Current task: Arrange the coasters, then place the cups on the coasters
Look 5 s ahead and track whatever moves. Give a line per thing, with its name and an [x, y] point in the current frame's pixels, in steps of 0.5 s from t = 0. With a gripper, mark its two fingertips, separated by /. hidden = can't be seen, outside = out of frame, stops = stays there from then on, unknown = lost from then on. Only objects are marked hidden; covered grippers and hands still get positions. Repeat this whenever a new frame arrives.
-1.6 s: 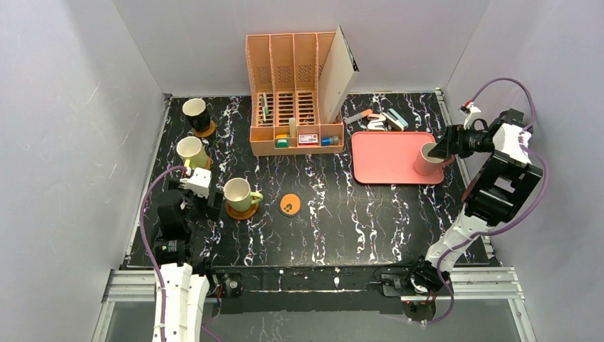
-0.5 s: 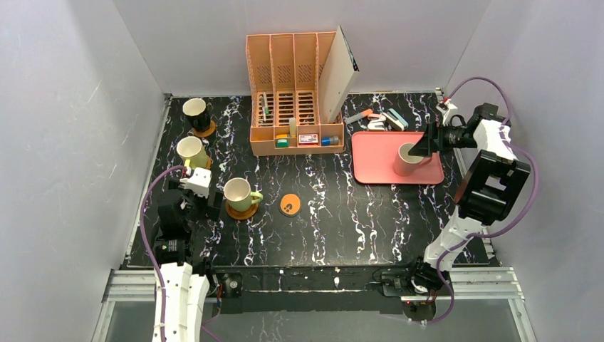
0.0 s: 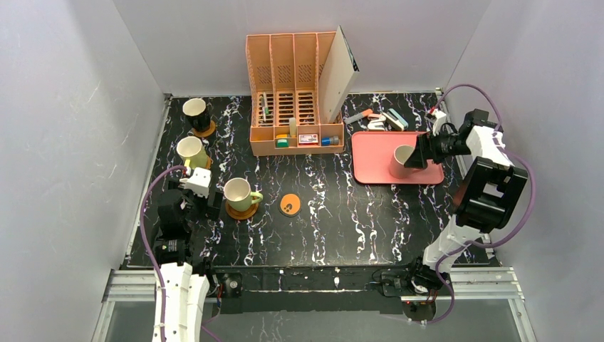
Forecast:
pink mug: [404, 162] [403, 160] [402, 159] [401, 157] [400, 155] [382, 150] [360, 153] [340, 171] [324, 186] stops
right gripper: [404, 164]/[413, 162] [406, 165]/[414, 162] [409, 167]/[414, 162] [410, 165]/[414, 160] [410, 158]/[414, 154] [393, 153]/[397, 149] [371, 156]/[376, 151] [352, 172]/[356, 167] [335, 185]/[339, 180] stops

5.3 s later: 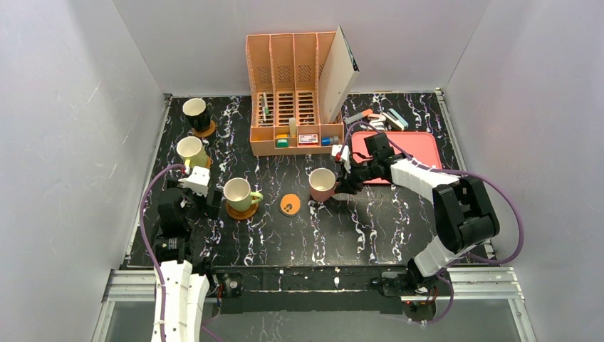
pink mug: [323, 184] [322, 182] [321, 180] [312, 185] [301, 193] [294, 197] stops
right gripper: [335, 192]/[337, 185] [333, 190]/[336, 183] [332, 188]/[334, 182] [324, 192]/[326, 186] [315, 199]/[317, 193] [307, 202]/[309, 197] stops

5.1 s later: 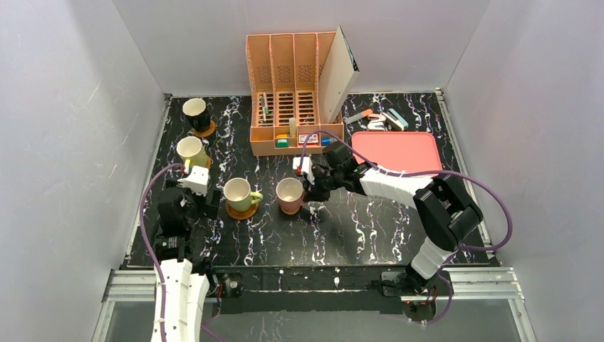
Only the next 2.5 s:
left gripper: [169, 181]/[216, 193] [169, 181]/[216, 193] [169, 181]/[216, 193] [169, 181]/[217, 193] [170, 182]/[218, 195] [158, 192]/[211, 205]
right gripper: [304, 200]/[306, 195] [303, 201]/[305, 194] [304, 205]/[305, 193] [309, 207]/[311, 189] [333, 173]/[350, 177] [388, 183]/[420, 161]

